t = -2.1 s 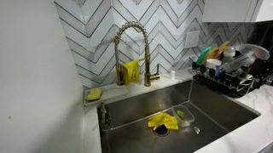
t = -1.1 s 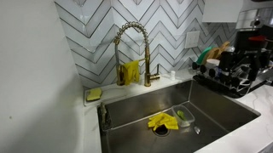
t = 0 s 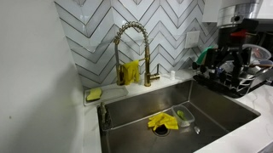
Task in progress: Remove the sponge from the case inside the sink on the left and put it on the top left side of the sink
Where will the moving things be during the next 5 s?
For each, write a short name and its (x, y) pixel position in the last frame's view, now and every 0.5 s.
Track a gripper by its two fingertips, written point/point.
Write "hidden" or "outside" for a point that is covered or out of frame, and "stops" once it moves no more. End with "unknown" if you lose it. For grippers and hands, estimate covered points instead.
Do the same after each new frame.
gripper: (235, 77)/(214, 80) (203, 81)/(186, 81) (196, 81)/(180, 80) (171, 88)/(155, 86) (156, 94)/(138, 90) (157, 93)/(139, 89) (138, 102)/(118, 99) (139, 107)/(119, 110) (137, 104)/(118, 107) (127, 102)/(110, 106) (124, 103)/(108, 108)

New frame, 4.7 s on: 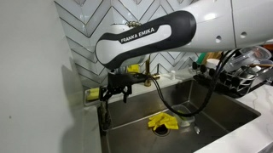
dark green scouring sponge: (103, 113) (103, 113) (103, 113) (103, 113) (103, 113) (104, 114) (105, 114) (105, 114) (103, 115) (109, 116) (108, 112)
gripper: (125, 102)/(108, 107) (124, 102)/(108, 107) (119, 100)/(103, 104) (116, 104)/(99, 106) (113, 108)/(101, 109) (114, 107)/(102, 108) (110, 107)/(105, 107) (108, 106)/(107, 106) (106, 104)/(105, 104) (111, 104)/(109, 104) (113, 104)/(111, 104)

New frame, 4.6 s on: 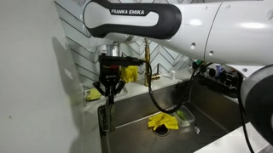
dark green scouring sponge: (110, 116) (108, 111) (105, 107) (102, 101) (94, 89) (92, 87) (96, 88) (101, 89) (103, 90) stops
gripper: (113, 104)/(111, 104) (113, 104)/(111, 104) (113, 103)/(111, 104) (104, 91)/(102, 91) (98, 81)/(96, 81) (95, 79)/(94, 79) (101, 84)/(93, 83) (105, 85)/(88, 82) (114, 89)/(96, 87) (126, 85)/(105, 89) (126, 75)/(105, 81)

